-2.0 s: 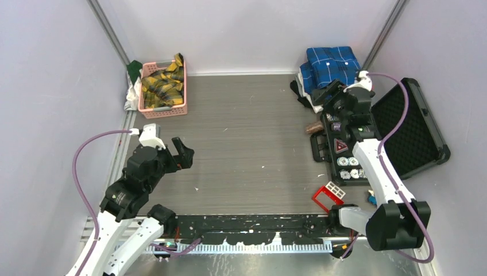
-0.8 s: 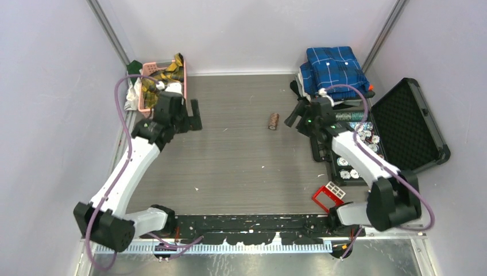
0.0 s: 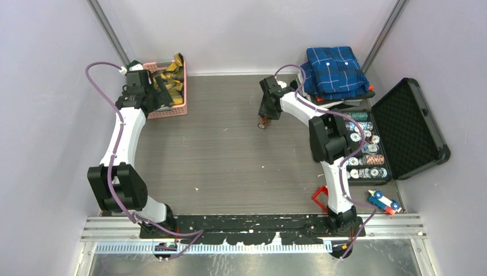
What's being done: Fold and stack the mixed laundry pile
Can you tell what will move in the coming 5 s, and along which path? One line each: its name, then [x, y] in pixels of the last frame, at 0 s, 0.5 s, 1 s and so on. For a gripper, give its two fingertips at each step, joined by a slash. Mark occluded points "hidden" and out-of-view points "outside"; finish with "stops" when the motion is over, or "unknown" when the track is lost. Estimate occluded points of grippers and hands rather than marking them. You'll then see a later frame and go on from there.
brown poker chip stack: [265, 121] [266, 123] [273, 126] [287, 129] [301, 132] [306, 133] stops
robot's left gripper: [147, 109]/[168, 99] [149, 107]/[169, 96] [148, 105]/[168, 95] [151, 99]/[169, 90] [160, 98]/[171, 92] [165, 91]/[165, 91] [162, 68]/[162, 68] [155, 74]/[170, 63] [161, 107]/[175, 98] [161, 105]/[175, 97] [164, 108]/[175, 102]
robot's right gripper: [263, 117]/[271, 119] [262, 121]/[269, 122] [277, 124]/[284, 126] [303, 127]/[311, 129] [299, 128]/[315, 132] [294, 125]/[312, 129] [297, 124]/[316, 129] [297, 126]/[315, 131] [294, 129]/[313, 133] stops

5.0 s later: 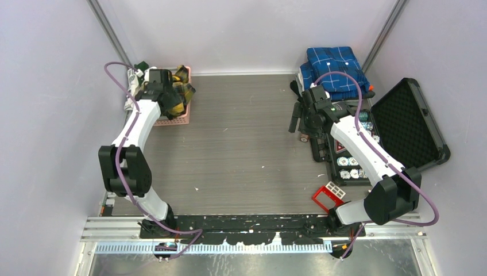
yellow plaid shirt: [169, 93] [172, 86] [179, 81] [204, 92] [248, 133] [256, 134] [254, 134] [250, 131] [238, 128] [236, 127] [234, 127]
pink laundry basket: [166, 97] [167, 98] [167, 98] [167, 98] [167, 98] [167, 98] [167, 99] [161, 97] [140, 98] stops
red garment: hidden hidden [170, 101] [170, 101] [170, 101] [170, 101] [170, 101] [166, 98] [146, 99] stops
robot's left gripper: [164, 108]/[175, 102] [172, 95]/[172, 95] [149, 23]/[150, 23] [241, 47]/[242, 47] [254, 110]/[275, 116] [190, 124]/[212, 121] [200, 104]/[215, 100] [196, 108]/[210, 104] [170, 104]/[184, 96] [176, 98]/[195, 90] [191, 131]/[212, 127]
robot's right gripper: [292, 131]/[311, 136] [292, 132]/[311, 136] [292, 129]/[310, 134] [310, 117]/[329, 125] [328, 111]/[347, 121] [298, 123]/[316, 130] [286, 132]/[303, 138] [284, 135]/[301, 140] [284, 137]/[300, 142] [281, 139]/[299, 143] [264, 125]/[283, 124]

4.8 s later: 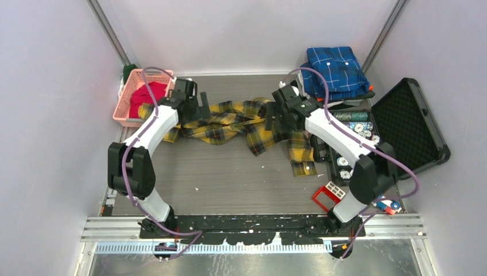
yellow plaid shirt: [234, 127] [234, 127] [232, 118] [243, 125] [238, 140] [236, 145] [238, 144] [240, 132] [248, 102] [251, 103] [243, 134]
robot's left gripper: [187, 121]/[208, 116] [201, 131]/[215, 129] [215, 124]/[215, 124] [211, 87]/[212, 87] [197, 148]/[216, 146] [193, 153]/[210, 149] [209, 153]/[209, 153] [205, 115]/[206, 115] [189, 39]/[189, 39] [182, 129]/[184, 128] [178, 159]/[191, 152]
robot's right gripper: [269, 129]/[288, 130] [264, 125]/[274, 123] [270, 115]/[270, 115] [312, 84]/[312, 84] [306, 111]/[306, 111] [309, 134]/[309, 134] [307, 138]/[307, 138] [304, 107]/[304, 107] [310, 34]/[310, 34] [318, 123]/[318, 124] [313, 140]/[328, 148]

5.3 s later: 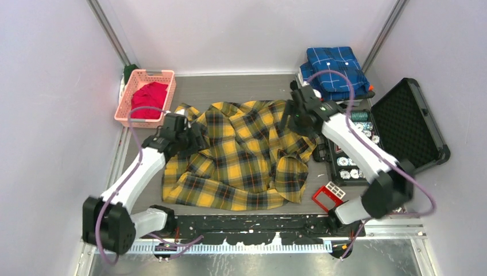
yellow plaid shirt: [237, 155] [237, 155] [239, 151] [239, 151] [236, 148] [232, 144] stops
robot's left gripper: [197, 150]/[208, 146] [205, 151]/[213, 148] [170, 141]/[187, 134] [174, 142]/[188, 136] [182, 120]/[183, 119] [156, 113]/[169, 104] [172, 122]/[188, 116] [178, 155]/[189, 152] [184, 156]/[186, 156] [182, 154]/[183, 154] [169, 179]/[175, 174]
robot's right gripper: [281, 128]/[298, 133] [261, 124]/[273, 127] [281, 123]/[293, 128] [268, 133]/[283, 136] [273, 154]/[287, 157] [272, 152]/[286, 155] [270, 141]/[284, 143] [276, 149]/[290, 151] [277, 154]/[292, 156] [276, 152]/[291, 154] [280, 157]/[295, 159]

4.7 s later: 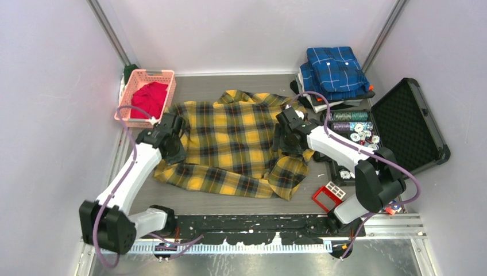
yellow plaid shirt: [233, 144] [234, 145] [233, 145] [232, 145] [232, 144] [232, 143] [232, 143] [232, 143] [233, 143] [241, 143] [244, 143]
robot's left gripper: [180, 161]/[181, 160] [156, 186]/[170, 171] [171, 155]/[186, 148] [170, 134]/[182, 128] [174, 114]/[174, 113] [148, 107]/[163, 101] [193, 135]/[206, 134] [192, 151]/[207, 152] [192, 153]/[206, 153] [185, 156]/[197, 154] [194, 166]/[206, 164]
robot's right gripper: [276, 150]/[290, 152] [286, 164]/[301, 166] [279, 155]/[294, 157] [281, 158]/[296, 160] [282, 161]/[297, 163] [281, 161]/[295, 163] [271, 155]/[286, 156] [269, 165]/[287, 165] [282, 163]/[282, 163] [322, 166]/[322, 166] [316, 172]/[324, 178]

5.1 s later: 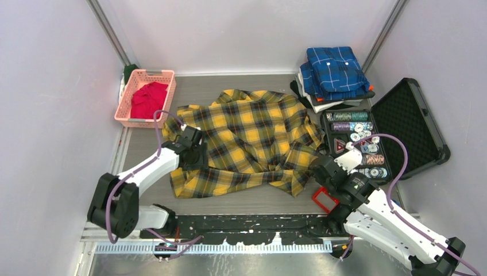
yellow plaid shirt: [244, 143] [244, 143] [242, 143] [240, 147] [238, 151] [237, 155] stops
robot's left gripper: [195, 168]/[206, 167] [203, 167]/[203, 167] [197, 180]/[198, 180] [183, 205]/[184, 205] [174, 191]/[190, 190] [201, 175]/[212, 174] [206, 173]/[214, 172] [198, 170]/[206, 168] [208, 165]/[217, 165] [261, 167]/[275, 178] [299, 178]/[310, 198]
robot's right gripper: [315, 169]/[323, 175] [315, 165]/[323, 171] [304, 151]/[313, 157] [265, 172]/[270, 173] [259, 208]/[263, 208] [254, 180]/[262, 180] [280, 148]/[285, 150] [304, 157]/[306, 158] [304, 157]/[309, 159] [322, 141]/[336, 148] [348, 138]/[362, 149]

